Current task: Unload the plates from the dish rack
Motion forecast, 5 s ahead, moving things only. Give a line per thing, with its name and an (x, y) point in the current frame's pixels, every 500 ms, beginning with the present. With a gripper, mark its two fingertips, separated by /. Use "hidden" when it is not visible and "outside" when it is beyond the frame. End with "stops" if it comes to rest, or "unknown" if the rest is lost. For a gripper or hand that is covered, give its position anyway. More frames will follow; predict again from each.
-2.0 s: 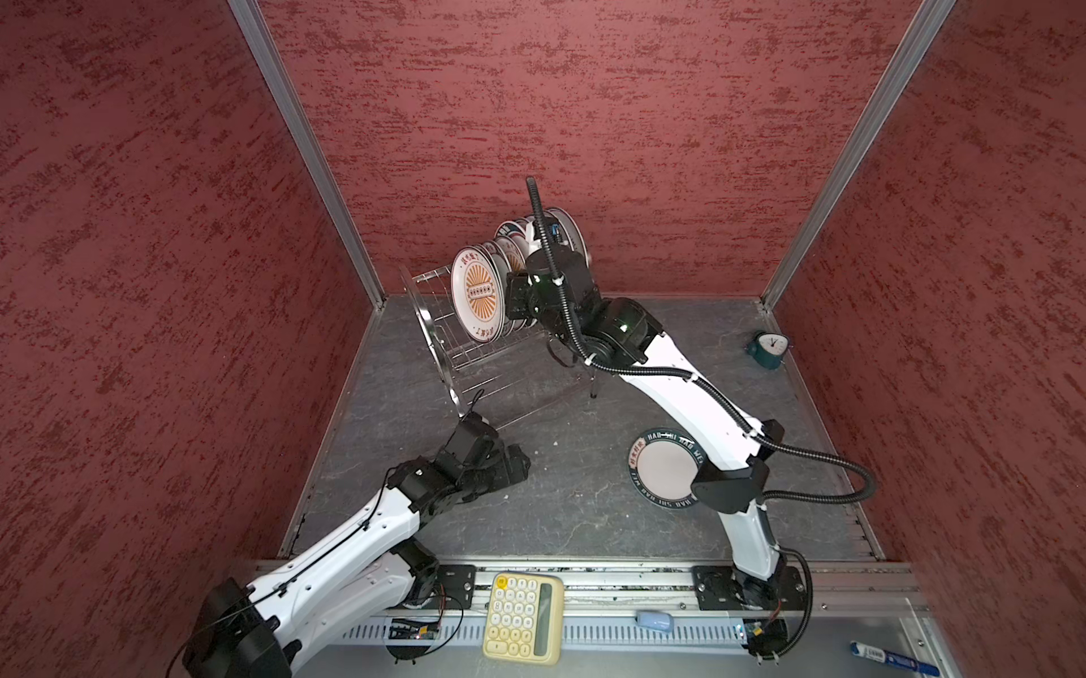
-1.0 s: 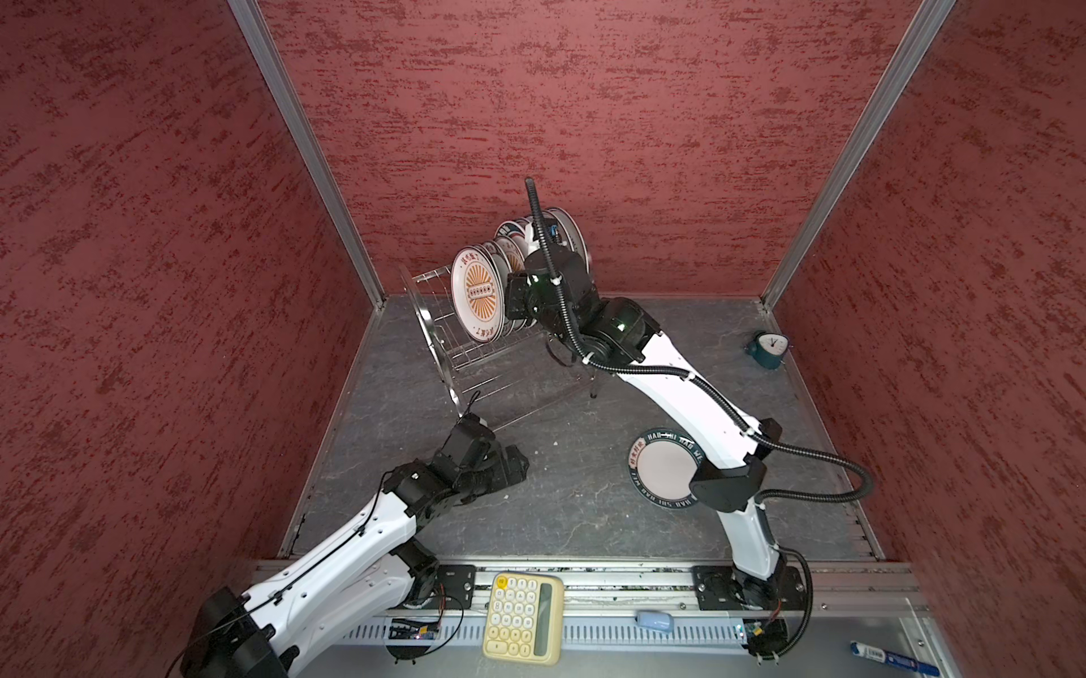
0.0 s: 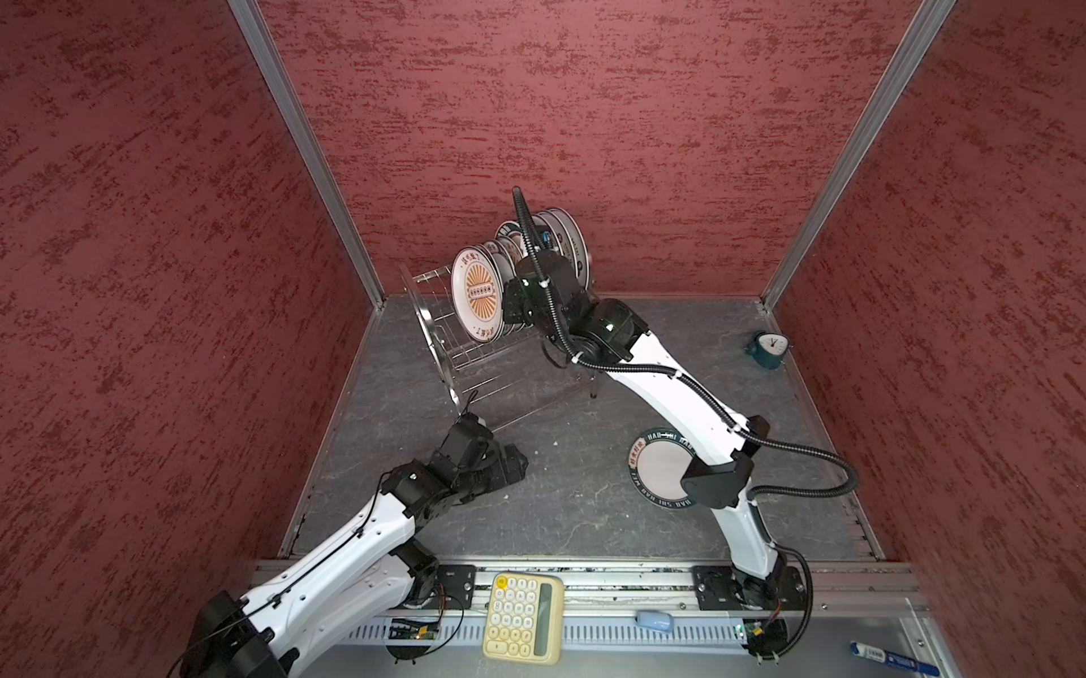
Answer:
robot's left gripper: (488, 477)/(526, 462) (484, 477)/(521, 462) (447, 476)/(477, 454) (427, 466)/(450, 438) (444, 450)/(465, 427) (453, 454)/(476, 433) (459, 454)/(484, 434) (452, 460)/(478, 436) stops
robot's right gripper: (513, 282)/(518, 282) (513, 283)/(517, 283) (514, 282)/(518, 282) (514, 282)/(518, 282) (515, 282)/(518, 282) (518, 281)/(521, 280) (522, 279)/(524, 278) (522, 278)/(524, 278) (523, 277)/(525, 276) (524, 268)/(526, 268) (527, 263)/(529, 263)

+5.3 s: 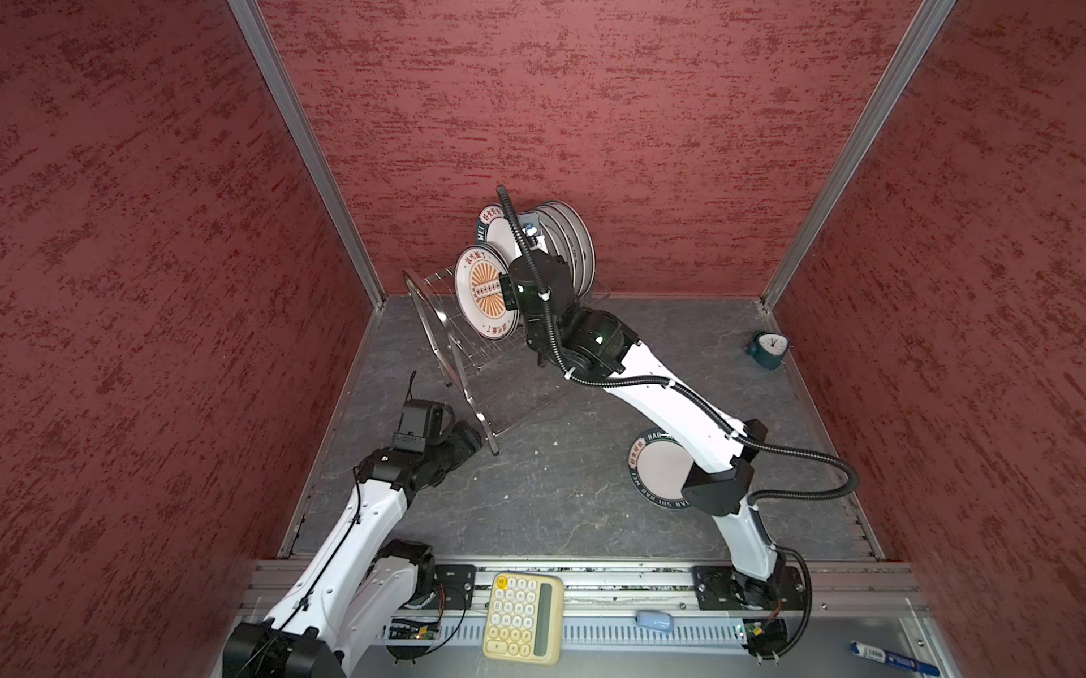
teal-rimmed white plate: (502, 254) (502, 225) (504, 208) (538, 181) (650, 234) (699, 325) (671, 389) (629, 410) (609, 416) (604, 417) (604, 432)
robot's left gripper: (452, 460)/(479, 436) (452, 459)/(479, 436) (450, 461)/(478, 437) (452, 464)/(481, 441) (462, 463)/(493, 443) (495, 457)/(529, 444) (532, 445)/(565, 437) (547, 429)/(578, 421) (564, 424)/(588, 417) (577, 411)/(580, 409) (579, 425)/(581, 424)
robot's right gripper: (527, 253)/(529, 253) (527, 231)/(528, 230) (530, 216)/(532, 216) (568, 198)/(570, 198) (673, 243)/(674, 243) (747, 348)/(748, 348) (703, 401)/(704, 401) (659, 412)/(660, 412) (640, 418)/(640, 418) (636, 415)/(637, 416) (645, 395)/(666, 413)

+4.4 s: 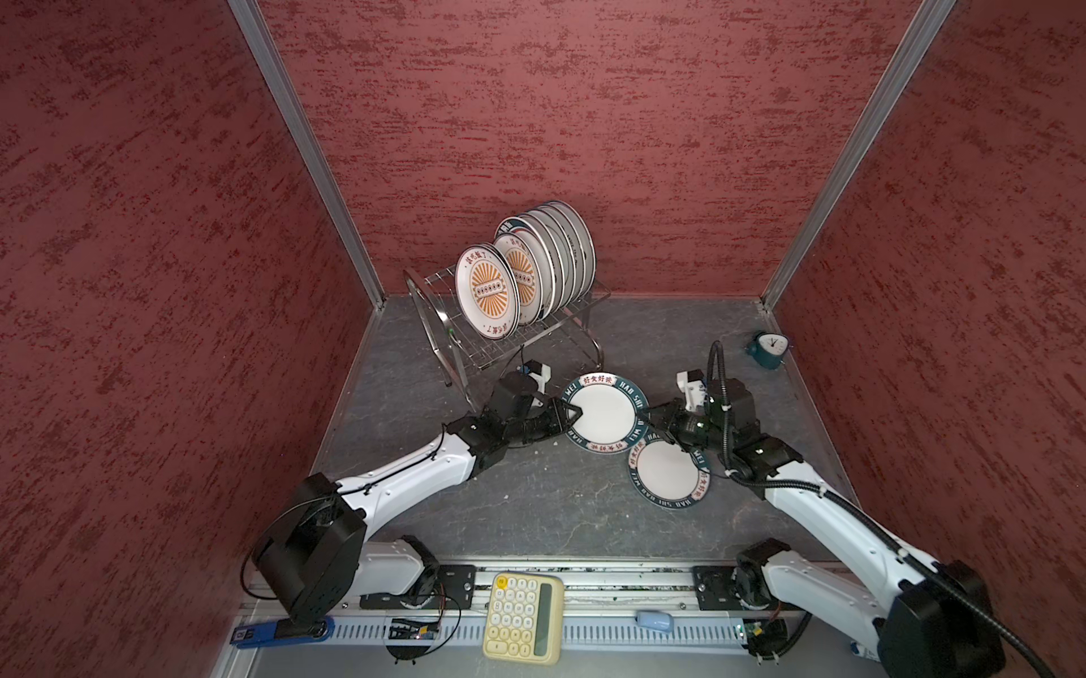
teal-rimmed white plate: (604, 414) (604, 429) (623, 449) (645, 459) (652, 463) stops
robot's left gripper: (575, 415)/(582, 413) (580, 418)/(582, 417) (598, 439)/(600, 438) (621, 448)/(623, 447) (624, 452)/(634, 451) (625, 456)/(641, 454) (631, 453)/(652, 451) (609, 449)/(640, 447) (575, 436)/(617, 434) (508, 440)/(549, 427) (503, 442)/(544, 428)
robot's right gripper: (635, 415)/(635, 416) (636, 406)/(652, 422) (688, 384)/(723, 407) (703, 388)/(741, 412) (703, 395)/(741, 417) (709, 393)/(748, 415) (710, 395)/(749, 417) (705, 381)/(745, 398) (659, 327)/(697, 329) (537, 300)/(576, 287) (504, 281)/(537, 274)

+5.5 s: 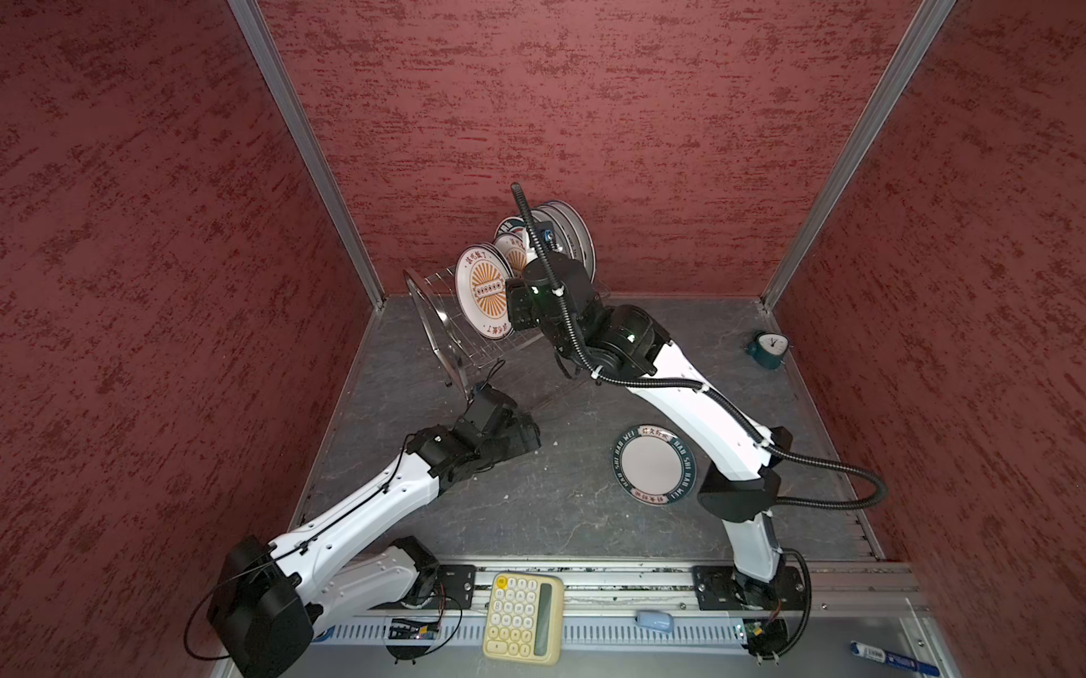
orange sunburst plate: (518, 278) (518, 278) (518, 278) (518, 278) (516, 278) (519, 276) (519, 276) (518, 269) (518, 255) (523, 237) (540, 209)
robot's right gripper: (512, 281)/(541, 276) (521, 276)/(548, 272) (525, 275)/(546, 273) (526, 277)/(542, 276) (528, 278)/(535, 278) (533, 279)/(535, 279) (533, 277)/(535, 277) (535, 271)/(537, 270) (539, 258)/(540, 257) (544, 244)/(546, 243) (559, 224)/(560, 224)

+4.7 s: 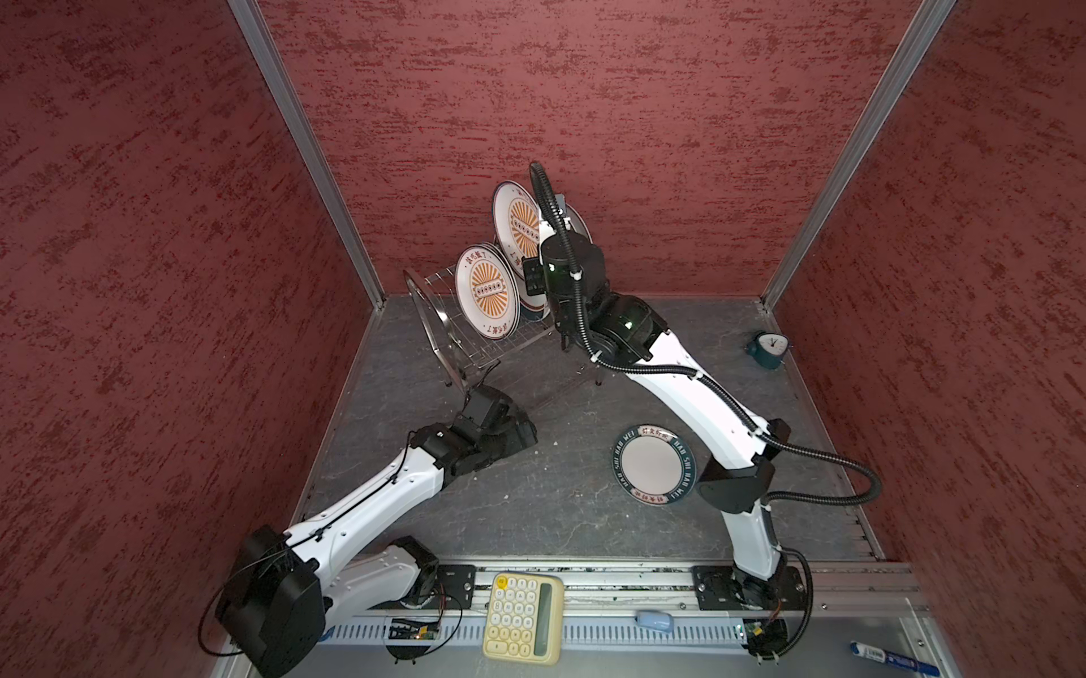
orange sunburst plate: (526, 229) (550, 197) (658, 241) (686, 343) (652, 395) (624, 413) (622, 408) (625, 430) (631, 448) (638, 453) (644, 456)
robot's left gripper: (496, 447)/(534, 429) (501, 442)/(538, 423) (521, 434)/(560, 424) (544, 433)/(582, 428) (567, 427)/(602, 423) (583, 421)/(608, 416) (593, 413)/(595, 413) (599, 426)/(601, 426) (608, 441)/(609, 441) (614, 445)/(619, 444) (610, 452)/(628, 449)
robot's right gripper: (546, 238)/(548, 238) (578, 210)/(580, 210) (677, 250)/(679, 250) (720, 355)/(721, 356) (675, 412)/(676, 413) (649, 419)/(650, 420) (649, 419)/(649, 420) (655, 408)/(678, 427) (702, 407)/(738, 433) stops

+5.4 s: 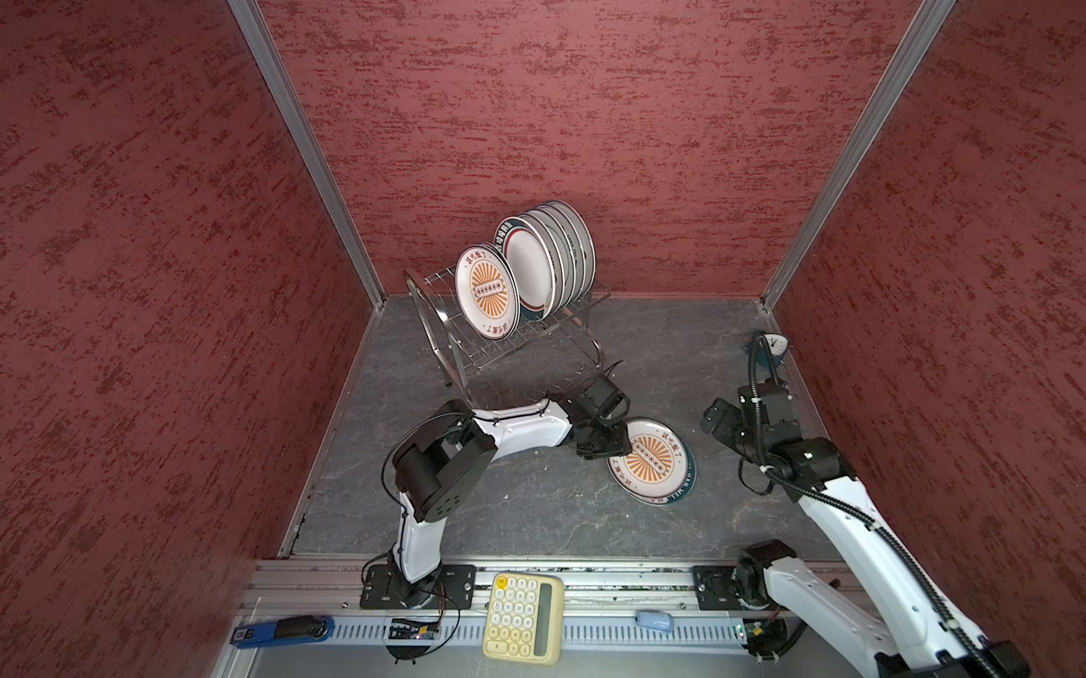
robot's left gripper: (611, 453)/(632, 451) (612, 457)/(637, 457) (615, 457)/(645, 461) (591, 453)/(627, 459) (531, 445)/(574, 443) (488, 451)/(531, 440) (460, 457)/(502, 439) (449, 459)/(491, 438) stops
robot's right gripper: (706, 413)/(746, 437) (706, 413)/(746, 437) (705, 415)/(745, 438) (692, 377)/(734, 394) (578, 310)/(623, 304) (507, 288)/(540, 278) (491, 284)/(517, 277) (495, 282)/(519, 277) (489, 289)/(507, 285) stops

